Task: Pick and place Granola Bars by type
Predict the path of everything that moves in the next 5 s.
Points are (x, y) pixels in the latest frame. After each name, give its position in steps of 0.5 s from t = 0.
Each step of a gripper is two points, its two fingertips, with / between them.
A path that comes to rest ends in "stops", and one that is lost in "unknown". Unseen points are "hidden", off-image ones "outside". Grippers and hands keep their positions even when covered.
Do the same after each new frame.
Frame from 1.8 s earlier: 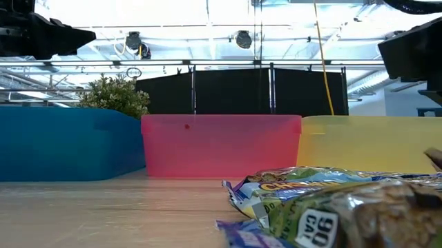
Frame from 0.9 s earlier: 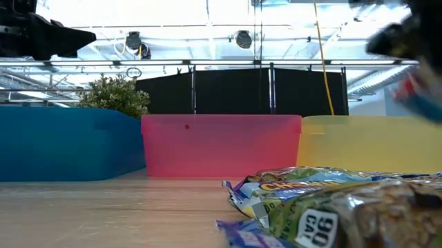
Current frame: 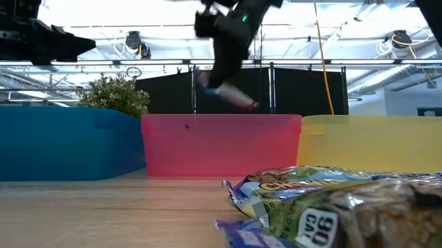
robot's right gripper: (211, 99)/(211, 99) (204, 155)/(204, 155) (206, 156)/(207, 155) (229, 73)/(229, 74) (290, 9)/(289, 14) (389, 12)/(389, 12) outside outside outside outside outside

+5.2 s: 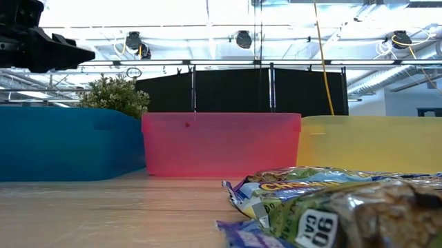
robot's right gripper: outside outside outside outside outside outside outside (394, 54)/(379, 65) (233, 114)/(233, 115) (226, 172)/(226, 171) (223, 168)/(223, 164)

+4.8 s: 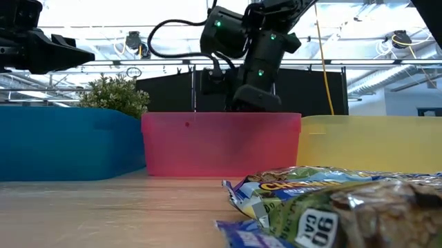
robot's right gripper: (225, 170)/(224, 168) (222, 143)/(223, 140) (290, 79)/(287, 81) (396, 112)/(395, 112) outside outside outside outside outside outside (292, 85)/(290, 88)

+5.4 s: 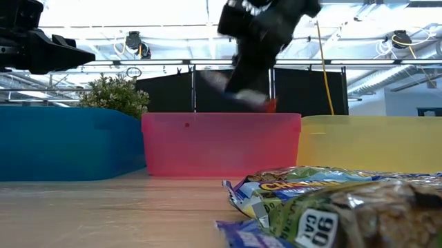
robot's left gripper: (95, 60)/(92, 60) (95, 60)/(92, 60) (95, 60)/(92, 60) (95, 60)/(92, 60) (99, 63)/(97, 64) (100, 62)/(98, 63) (101, 48)/(99, 47) (110, 17)/(109, 14) outside outside (396, 80)/outside
robot's right gripper: (226, 104)/(225, 106) (223, 156)/(223, 156) (227, 156)/(226, 155) (234, 57)/(233, 68) outside (351, 15)/(351, 15) (362, 24)/(362, 24) (361, 27)/(361, 27) (361, 27)/(361, 27) (363, 35)/(363, 35) (368, 43)/(368, 43)

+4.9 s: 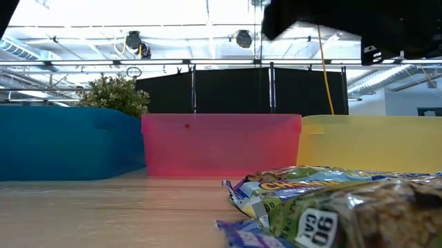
green and blue Chewy granola bar: (342, 181) (342, 181) (342, 181) (345, 179) (363, 167) (353, 104) (327, 96) hidden hidden hidden hidden
green and blue Chewy granola bar: (335, 197) (335, 197) (335, 197) (336, 197) (343, 199) stops
robot's left gripper: (403, 44)/(433, 25) (352, 140)/(398, 146) (310, 175)/(332, 198) (312, 221)/outside (350, 206)/(362, 215) (359, 81)/(362, 80) (327, 85)/(329, 85) (315, 140)/(318, 140) (322, 111)/(336, 108) (335, 25)/(361, 4) (336, 90)/(423, 59)
robot's right gripper: (368, 43)/(368, 43) (367, 41)/(367, 41) (367, 43)/(367, 43) (367, 45)/(367, 45) (367, 45)/(367, 45) (368, 49)/(368, 49) (368, 51)/(368, 51) (369, 55)/(369, 55) stops

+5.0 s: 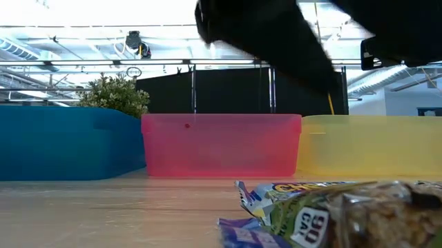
green and blue Chewy granola bar: (345, 199) (345, 199) (345, 199) (356, 200) (362, 189) (376, 187) (383, 172) (360, 107) hidden hidden hidden
green and blue Chewy granola bar: (353, 221) (353, 221) (353, 221) (392, 233) stops
robot's left gripper: (336, 90)/(423, 59) (322, 137)/(387, 140) (324, 153)/(385, 162) (315, 194)/(369, 228) (321, 200)/(350, 229) (319, 234)/outside (397, 175)/(417, 179) (350, 62)/(356, 60) (314, 137)/(318, 137) (311, 147)/(320, 147) (322, 71)/(339, 51)

